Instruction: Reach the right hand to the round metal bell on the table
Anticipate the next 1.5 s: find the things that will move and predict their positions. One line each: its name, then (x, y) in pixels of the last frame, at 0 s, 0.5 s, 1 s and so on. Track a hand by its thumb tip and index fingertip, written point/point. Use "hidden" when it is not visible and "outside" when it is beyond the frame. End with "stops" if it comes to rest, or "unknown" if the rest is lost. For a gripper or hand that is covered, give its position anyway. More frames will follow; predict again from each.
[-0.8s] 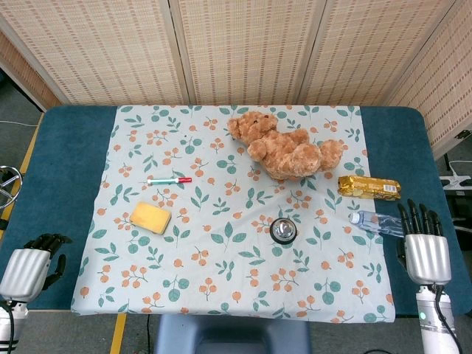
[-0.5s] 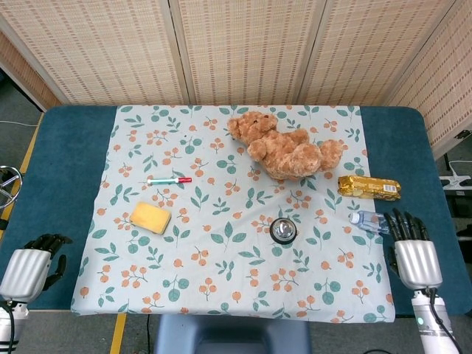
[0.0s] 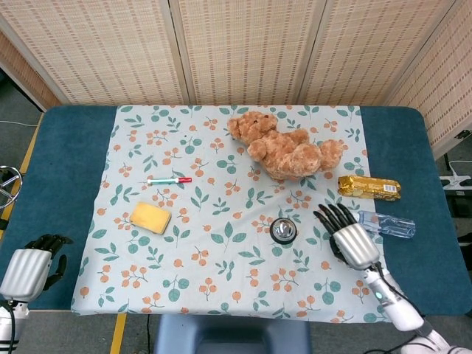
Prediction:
right robot hand: (332, 238)/(314, 212) (281, 230)/(266, 212) (272, 230)/(256, 214) (292, 225)/(274, 204)

